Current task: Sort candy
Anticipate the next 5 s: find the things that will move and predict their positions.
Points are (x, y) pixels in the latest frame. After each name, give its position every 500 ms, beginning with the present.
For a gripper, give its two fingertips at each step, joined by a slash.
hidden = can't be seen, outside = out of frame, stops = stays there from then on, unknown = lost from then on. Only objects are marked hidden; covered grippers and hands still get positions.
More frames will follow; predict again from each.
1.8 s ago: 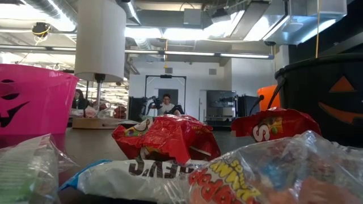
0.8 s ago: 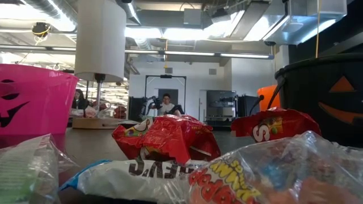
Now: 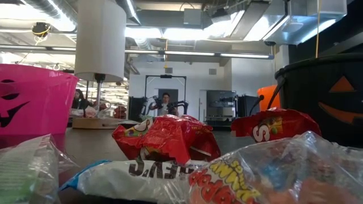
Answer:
red candy packet: hidden (223, 31) (251, 54) hidden hidden hidden hidden hidden hidden hidden hidden
right gripper: outside (233, 28)/(235, 31) (260, 50)/(262, 53) (271, 48)/(274, 49) (260, 18)/(263, 20) (245, 8)/(251, 11) (213, 37)/(231, 47) (207, 96)/(216, 102) (204, 128)/(208, 133) (203, 128)/(206, 131) (194, 113)/(197, 116)

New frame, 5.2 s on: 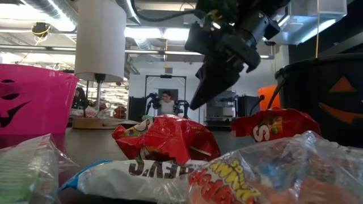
small red wrapped candy: hidden hidden hidden hidden (174, 90) (200, 27) (243, 35) (268, 61) hidden hidden hidden
right gripper: (190, 107)/(193, 109) (172, 109)/(176, 112) (175, 125)/(180, 129) (176, 125)/(179, 127) (176, 84)/(179, 87) (202, 25)/(205, 28) (245, 32)/(247, 34) (268, 59)/(271, 60) (271, 63)/(275, 65) (269, 62)/(274, 64) (261, 54)/(265, 57)

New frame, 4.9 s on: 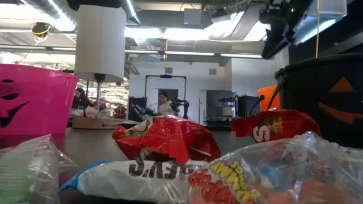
right gripper: (262, 57)/(267, 60) (252, 41)/(256, 46) (232, 31)/(235, 33) (213, 56)/(216, 59) (197, 49)/(200, 52) (196, 95)/(208, 97) (193, 122)/(211, 131) (190, 122)/(204, 130) (191, 130)/(204, 136) (202, 130)/(212, 134) (219, 109)/(227, 112)

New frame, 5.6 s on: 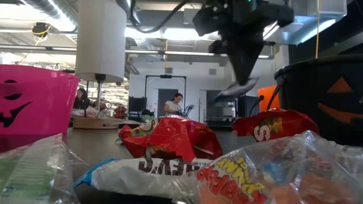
white and blue candy bar: (235, 90) (249, 34) (290, 44) hidden hidden hidden hidden hidden hidden hidden hidden
right gripper: (240, 84)/(244, 85) (255, 28)/(259, 29) (293, 39)/(297, 40) (294, 36)/(298, 37) (283, 25)/(287, 27) (272, 15)/(277, 17) (229, 19)/(232, 23) (223, 31)/(220, 45) (211, 33)/(210, 46) (199, 39)/(198, 51) (192, 33)/(191, 46)

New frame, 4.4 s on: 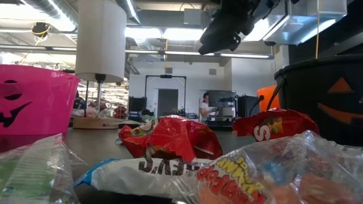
left gripper: outside outside (87, 8)/(91, 7) (120, 74)/(130, 73) (144, 126)/(158, 121) (153, 120)/(164, 116) (159, 100)/(166, 97) (154, 82)/(157, 79) (106, 68)/(109, 66) (57, 54)/(61, 52) outside
right gripper: (200, 40)/(199, 52) (193, 35)/(192, 48) (186, 26)/(187, 40) stops

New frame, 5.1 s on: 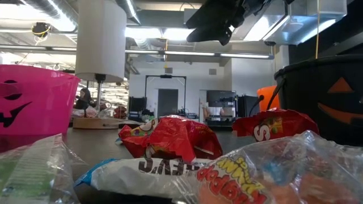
white and blue candy bar: hidden hidden hidden hidden hidden (37, 87) (107, 46) (143, 16) (147, 12) (146, 10) (150, 1)
left gripper: outside outside outside outside outside outside (126, 41)/(130, 39) (138, 25)/(142, 22) (147, 17)/(151, 12) (143, 17)/(152, 7) outside
right gripper: (186, 25)/(187, 40) (185, 25)/(187, 40) (185, 25)/(187, 40) (185, 25)/(187, 40) (185, 24)/(186, 39) (179, 20)/(180, 35) (156, 16)/(158, 37) (143, 0)/(144, 23) (142, 2)/(144, 20) (143, 7)/(145, 15) (151, 0)/(152, 4)

